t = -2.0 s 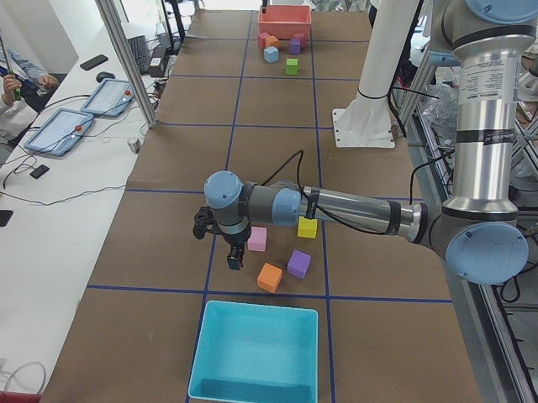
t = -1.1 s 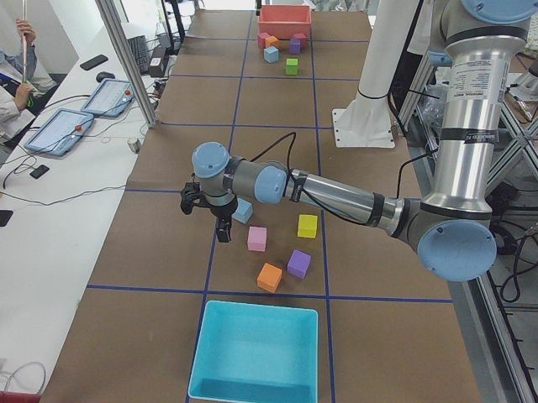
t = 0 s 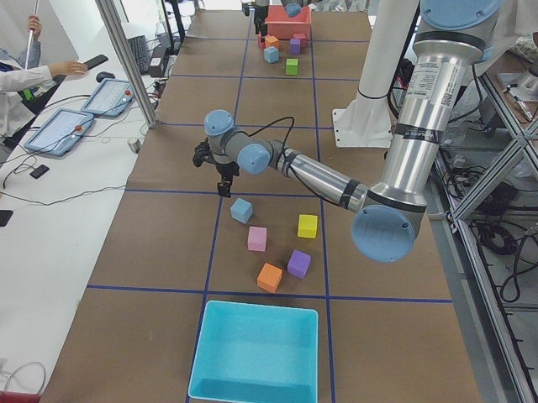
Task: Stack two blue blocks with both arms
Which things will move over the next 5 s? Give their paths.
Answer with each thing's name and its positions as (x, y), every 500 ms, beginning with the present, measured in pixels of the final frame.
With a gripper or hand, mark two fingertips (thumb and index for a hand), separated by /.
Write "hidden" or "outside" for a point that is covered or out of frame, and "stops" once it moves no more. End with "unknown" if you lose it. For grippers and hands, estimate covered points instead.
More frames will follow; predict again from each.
left gripper: (223, 196)/(227, 194) (226, 202)/(231, 198) (228, 208)/(234, 201) (231, 213)/(238, 205) (233, 216)/(241, 206) (233, 218)/(243, 208) (233, 219)/(243, 209) (234, 217)/(243, 208) (235, 214)/(244, 205) (235, 212)/(244, 204) (235, 203)/(242, 195)
right gripper: (262, 41)/(261, 37) (266, 45)/(264, 40) (270, 48)/(266, 44) (274, 51)/(267, 46) (275, 52)/(267, 48) (275, 53)/(267, 49) (274, 55)/(266, 50) (274, 56)/(267, 52) (273, 56)/(267, 52) (272, 56)/(267, 51) (267, 57)/(263, 52)
hand on the left: (32, 23)/(36, 26) (28, 21)/(32, 24) (24, 20)/(27, 22) (21, 18)/(24, 20) (21, 18)/(24, 20) (22, 18)/(24, 20) (23, 18)/(26, 21) (24, 19)/(27, 21) (26, 20)/(28, 21) (34, 21)/(37, 23) (33, 37)/(37, 40)
hand on the right: (80, 65)/(87, 68) (82, 66)/(90, 70) (84, 68)/(93, 71) (86, 69)/(95, 72) (86, 68)/(96, 72) (86, 69)/(96, 72) (83, 69)/(93, 73) (81, 69)/(90, 73) (76, 68)/(86, 73) (59, 70)/(69, 74) (47, 53)/(55, 57)

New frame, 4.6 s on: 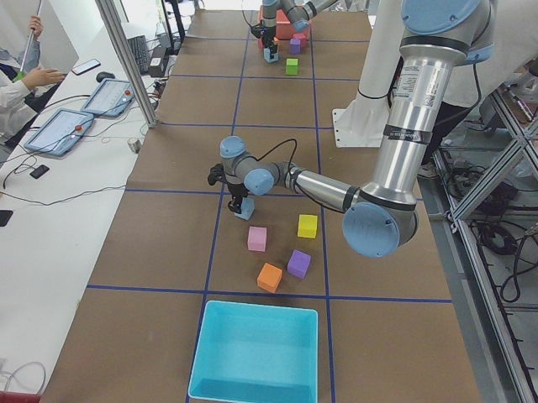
light blue block: (244, 208) (242, 197) (240, 186) (237, 176) (234, 167) (231, 157) (232, 150) (234, 142) (237, 134) (249, 120) (256, 110)
light blue block: (271, 55) (265, 55) (260, 55) hidden hidden hidden hidden hidden (261, 121) stops
left gripper: (235, 212)/(244, 204) (234, 202)/(241, 193) (233, 192)/(238, 183) (231, 182)/(236, 173) (229, 173)/(234, 164) (226, 164)/(231, 155) (228, 156)/(232, 147) (231, 149)/(233, 140) (235, 140)/(236, 131) (247, 125)/(248, 117) (255, 115)/(256, 107)
right gripper: (272, 55)/(267, 51) (266, 57)/(262, 52) (260, 58)/(258, 53) (257, 70)/(256, 64) (257, 89)/(256, 83) (256, 108)/(256, 102) (255, 111)/(255, 104) (254, 110)/(254, 103) (252, 108)/(252, 100) (242, 94)/(243, 87) (237, 86)/(238, 81)
hand on the left: (35, 21)/(39, 23) (32, 41)/(36, 44) (29, 61)/(34, 64) (26, 59)/(29, 61) (23, 40)/(22, 39) (20, 21)/(14, 18) stops
hand on the right: (55, 71)/(66, 75) (45, 49)/(52, 53) (34, 28)/(39, 31) (38, 30)/(42, 32) (52, 48)/(59, 50) (66, 66)/(75, 69) (69, 65)/(77, 66) (71, 61)/(77, 60) (74, 58)/(79, 56) (81, 60)/(88, 62) (78, 59)/(87, 62)

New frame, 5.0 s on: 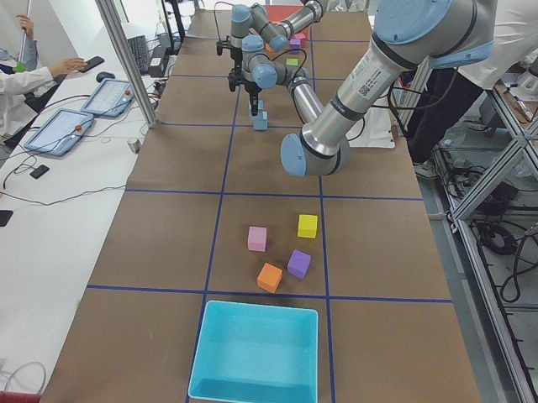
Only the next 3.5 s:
left gripper: (255, 115)/(256, 107) (256, 114)/(257, 107) (257, 114)/(258, 107) (254, 114)/(256, 107) (242, 119)/(244, 112) (230, 130)/(232, 124) (212, 182)/(216, 178) (194, 234)/(201, 231)
right gripper: (237, 86)/(238, 81) (238, 87)/(238, 81) (238, 87)/(239, 81) (238, 87)/(239, 81) (238, 72)/(239, 66) (239, 59)/(240, 54) outside outside
hand on the left: (24, 19)/(18, 16) (21, 53)/(23, 55) (20, 73)/(27, 78) (20, 71)/(26, 75) (20, 44)/(25, 47) (20, 20)/(23, 23) (16, 21)/(20, 23) (12, 21)/(16, 23)
hand on the right: (78, 59)/(87, 62) (47, 36)/(49, 35) (27, 22)/(25, 18) (26, 23)/(23, 19) (32, 57)/(35, 57) (37, 87)/(44, 90) (35, 87)/(42, 91) (33, 88)/(40, 92)

